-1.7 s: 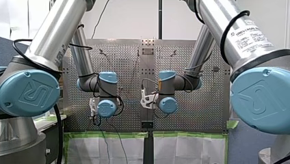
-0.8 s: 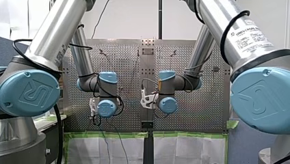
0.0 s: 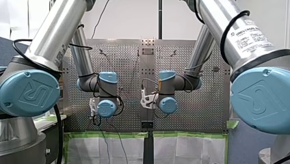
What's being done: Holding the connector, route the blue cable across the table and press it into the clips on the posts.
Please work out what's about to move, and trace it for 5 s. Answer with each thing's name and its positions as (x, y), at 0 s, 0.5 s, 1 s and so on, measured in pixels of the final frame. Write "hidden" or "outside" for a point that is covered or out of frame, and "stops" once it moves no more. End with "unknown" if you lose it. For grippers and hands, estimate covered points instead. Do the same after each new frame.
thin blue cable: (118, 133) (118, 133) (118, 133) (118, 133) (117, 135) (116, 136) (116, 133) (116, 129) (114, 121) (111, 115) (110, 110)
robot's left gripper: (118, 99) (118, 99) (118, 99) (118, 99) (114, 103) (114, 103) (113, 97) (106, 87) (102, 77) (99, 65) (96, 55)
robot's right gripper: (155, 98) (155, 98) (155, 98) (155, 98) (155, 103) (157, 112) (151, 103) (145, 86) (140, 75) (135, 69) (132, 63)

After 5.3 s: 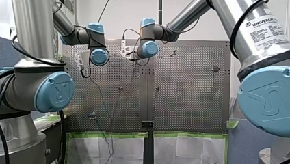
thin blue cable: (109, 107) (107, 105) (106, 104) (106, 102) stops
robot's left gripper: (97, 53) (97, 51) (96, 49) (94, 50) (91, 52) (94, 52) (94, 55) (92, 58) (92, 59) (92, 59) (96, 56)
robot's right gripper: (131, 57) (129, 54) (128, 53) (125, 48) (125, 47) (125, 47) (127, 46) (126, 49) (126, 55) stops

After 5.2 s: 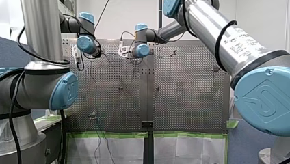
thin blue cable: (104, 101) (105, 101) (105, 101) (105, 101) (105, 101) (105, 101) (105, 103) (106, 106) (107, 107) (109, 107) (109, 106)
robot's left gripper: (98, 52) (105, 50) (107, 52) (109, 53) (109, 57) (109, 58) (108, 60) (108, 70) (108, 84) (113, 88) (113, 91)
robot's right gripper: (127, 56) (128, 56) (129, 56) (129, 56) (129, 56) (130, 56) (131, 63) (133, 73) (133, 80) (136, 87) (135, 86)

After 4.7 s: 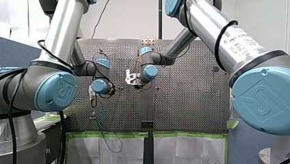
thin blue cable: (109, 107) (109, 105) (110, 103) stops
robot's left gripper: (114, 90) (114, 89) (113, 89) (112, 86) (111, 88) (111, 88) (116, 85) (122, 85) (131, 86) (133, 91) (133, 94)
robot's right gripper: (136, 86) (137, 87) (142, 87) (145, 86) (145, 86) (145, 87) (145, 88) (147, 86) stops

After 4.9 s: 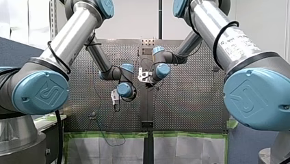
thin blue cable: (111, 101) (111, 101) (112, 98) (112, 95) (112, 91) (113, 88) (113, 87) (114, 86) stops
robot's left gripper: (133, 94) (133, 92) (132, 85) (130, 75) (128, 63) (128, 47) (130, 56) (129, 55) (127, 53) (129, 53) (130, 52)
robot's right gripper: (147, 85) (147, 85) (147, 77) (148, 64) (149, 53) (151, 51) (154, 50) (154, 52) (153, 47) (154, 47) (156, 48)

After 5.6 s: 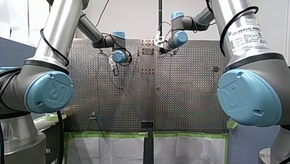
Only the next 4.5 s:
robot's left gripper: (130, 57) (130, 59) (130, 58) (130, 56) (136, 48) (143, 42) (148, 47) (149, 51) (150, 54) (148, 51)

